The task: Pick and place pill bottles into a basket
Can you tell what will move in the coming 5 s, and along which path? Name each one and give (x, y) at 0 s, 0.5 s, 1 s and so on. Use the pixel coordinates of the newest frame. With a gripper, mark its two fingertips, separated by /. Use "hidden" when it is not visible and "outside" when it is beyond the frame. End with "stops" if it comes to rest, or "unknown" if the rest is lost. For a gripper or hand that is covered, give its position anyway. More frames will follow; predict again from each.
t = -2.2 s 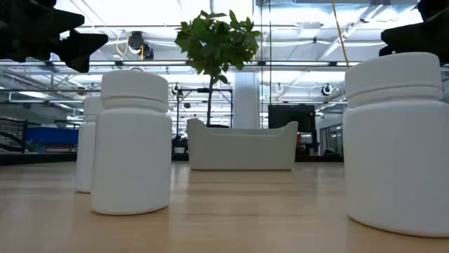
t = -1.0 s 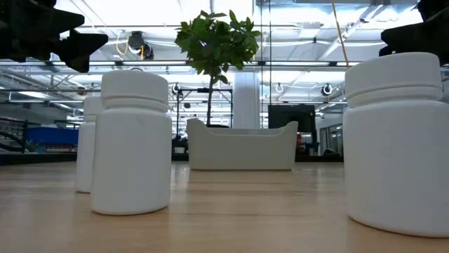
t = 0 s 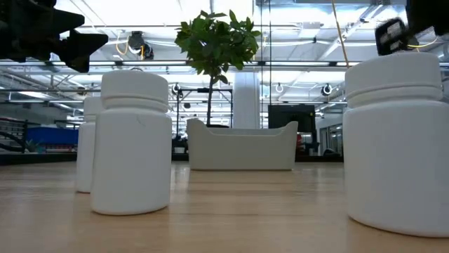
white pill bottle: hidden hidden hidden hidden hidden hidden hidden hidden (314, 1) (263, 17) (248, 66)
robot's right gripper: outside outside outside/(424, 3) outside/(441, 64) outside outside outside outside/(426, 36) outside outside (240, 57)/(243, 61)

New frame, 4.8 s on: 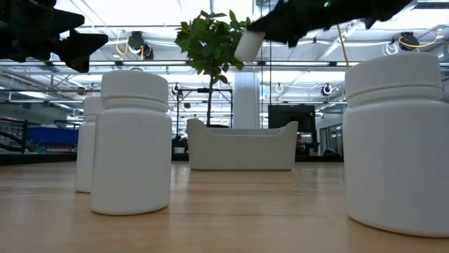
white pill bottle: (250, 42) (244, 100) (249, 115) (253, 129) hidden hidden hidden hidden (253, 148) stops
white plastic basket: (242, 147) (242, 147) (242, 147) (242, 147) (249, 147) (253, 147) stops
robot's right gripper: (248, 30)/(250, 36) (240, 88)/(243, 90) (247, 111)/(250, 112) (252, 116)/(255, 119) (248, 132)/(252, 134) (248, 131)/(251, 133) (248, 131)/(251, 133) (247, 131)/(251, 133) (242, 102)/(246, 107) (251, 34)/(249, 47) outside

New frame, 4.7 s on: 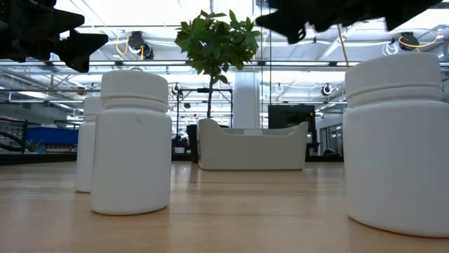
robot's right gripper: outside/(258, 16) outside outside outside outside outside outside outside outside outside outside/(326, 10)

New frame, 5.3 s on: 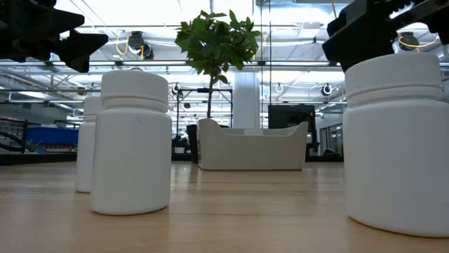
white pill bottle: (400, 145) (400, 145) (400, 145) (400, 145) (391, 137) (383, 129) (346, 80) (279, 60) (241, 63) (229, 78) (224, 85)
robot's right gripper: outside/(327, 30) outside/(329, 52) outside/(328, 63) (423, 32)/(323, 89) (396, 48)/(334, 84) (374, 41)/(327, 73) (344, 8)/(307, 40) (269, 19)/(256, 36) (229, 43)/(229, 51) (222, 66)/(224, 71) (222, 67)/(223, 72)

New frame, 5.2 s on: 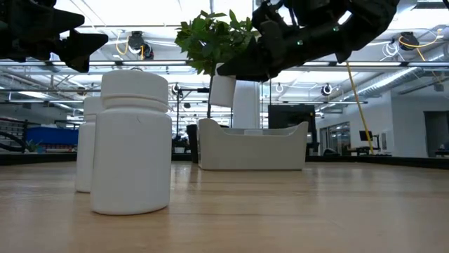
white pill bottle: (224, 85) (223, 85) (227, 92) (226, 113) (225, 132) (229, 142) (230, 144) (229, 146) stops
robot's right gripper: (222, 68)/(224, 73) (222, 68)/(223, 74) (225, 77)/(226, 81) (224, 93)/(226, 97) (221, 118)/(225, 121) (220, 122)/(225, 125) (222, 125)/(227, 127) (223, 126)/(228, 128) (218, 116)/(223, 119) (215, 79)/(217, 85) (244, 14)/(239, 29)

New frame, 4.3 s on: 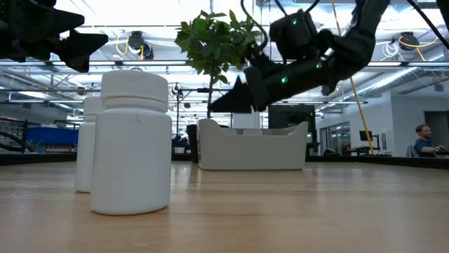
robot's left gripper: (107, 38)/(84, 21) (107, 38)/(84, 21) (107, 38)/(84, 21) (107, 38)/(84, 21) (107, 38)/(84, 21) (107, 38)/(84, 21) (107, 38)/(84, 21) (107, 38)/(84, 21) (107, 38)/(84, 21) (108, 39)/(86, 22) (107, 27)/outside
robot's right gripper: (213, 104)/(217, 107) (229, 44)/(228, 54) outside outside outside outside outside outside (388, 11)/(388, 11) (419, 8)/(419, 8) (424, 20)/(424, 20)

